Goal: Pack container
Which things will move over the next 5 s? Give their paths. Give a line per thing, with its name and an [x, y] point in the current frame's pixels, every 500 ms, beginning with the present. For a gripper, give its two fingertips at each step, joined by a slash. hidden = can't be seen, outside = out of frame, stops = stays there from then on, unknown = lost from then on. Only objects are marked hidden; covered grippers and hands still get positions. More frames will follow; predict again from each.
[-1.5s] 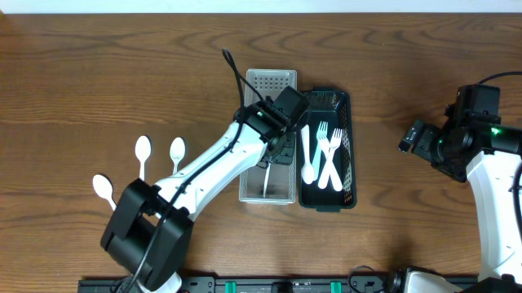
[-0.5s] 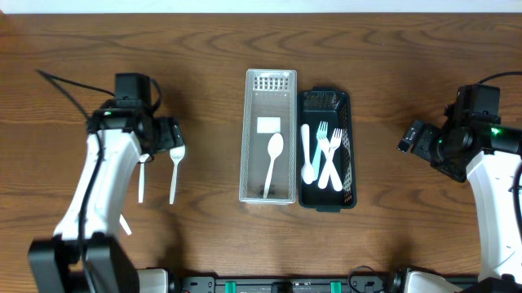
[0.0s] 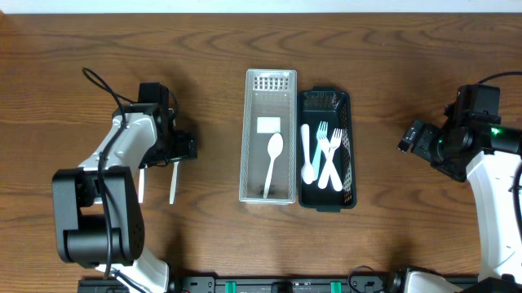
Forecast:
white plastic spoon: [176, 170] [176, 171] [176, 171] [185, 171] [230, 168] [275, 165] stops
robot's left gripper: [157, 161]/[190, 155] [161, 168]/[189, 163] [173, 166]/[179, 165] [177, 172]/[178, 172] [241, 131]/[242, 131] [279, 157]/[280, 157] [241, 142]/[264, 148] [107, 128]/[138, 116] [123, 156]/[149, 145] [135, 167]/[161, 159] [147, 167]/[155, 164]

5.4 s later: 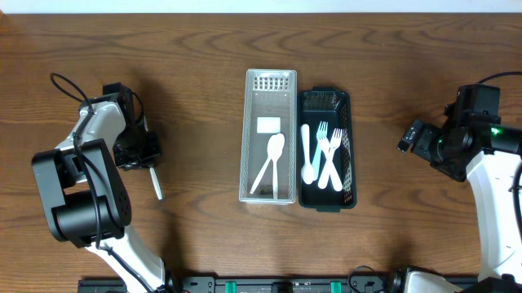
white plastic spoon: [149, 167] [172, 155] [230, 155] [262, 158] [255, 167] stops
robot's left gripper: [150, 166]/[152, 165] [170, 152]/[171, 151] [259, 132]/[260, 132] [264, 152]/[265, 152] [252, 137]/[275, 142] [100, 153]/[137, 132] [77, 207]/[105, 172] [91, 208]/[118, 176] [103, 213]/[128, 184] [105, 207]/[129, 178] [110, 198]/[121, 185]

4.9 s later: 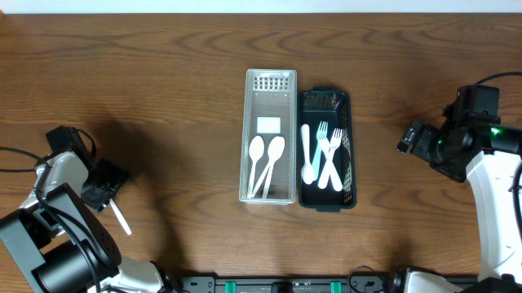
white plastic spoon: [112, 204] [118, 199] [145, 182] [196, 160] [237, 160] [262, 160] stops
robot's left gripper: [109, 201]/[123, 183] [116, 192]/[117, 191] [136, 188]/[137, 188] [217, 132]/[218, 132] [261, 140]/[262, 140] [256, 149]/[268, 152] [216, 123]/[246, 128] [107, 116]/[152, 99] [97, 123]/[141, 104] [101, 161]/[147, 143] [95, 191]/[142, 172]
robot's right gripper: [403, 143]/[439, 164] [403, 143]/[439, 164] [403, 143]/[439, 164] [402, 143]/[439, 164] [402, 143]/[439, 164] [402, 143]/[439, 164] [390, 144]/[431, 159] [382, 98]/[425, 108] [393, 90]/[440, 97] [400, 124]/[447, 135] [407, 179]/[456, 190]

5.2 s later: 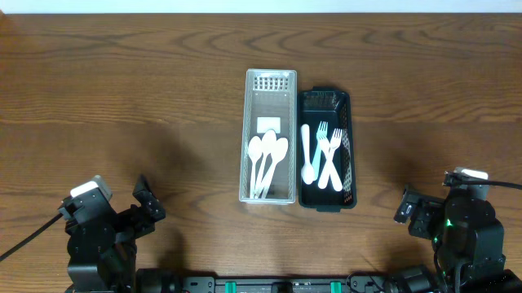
robot's left gripper: [96, 195]/[143, 176] [96, 195]/[143, 176] [96, 195]/[143, 176] [97, 195]/[143, 177] [97, 196]/[143, 177] [97, 196]/[143, 177] [97, 196]/[143, 177] [102, 202]/[148, 184] [117, 174]/[165, 169] [134, 164]/[179, 163] [136, 165]/[180, 165]
robot's right gripper: [408, 184]/[457, 195] [408, 184]/[458, 195] [407, 178]/[456, 190] [389, 165]/[433, 170] [383, 162]/[430, 161] [381, 164]/[427, 163] stops

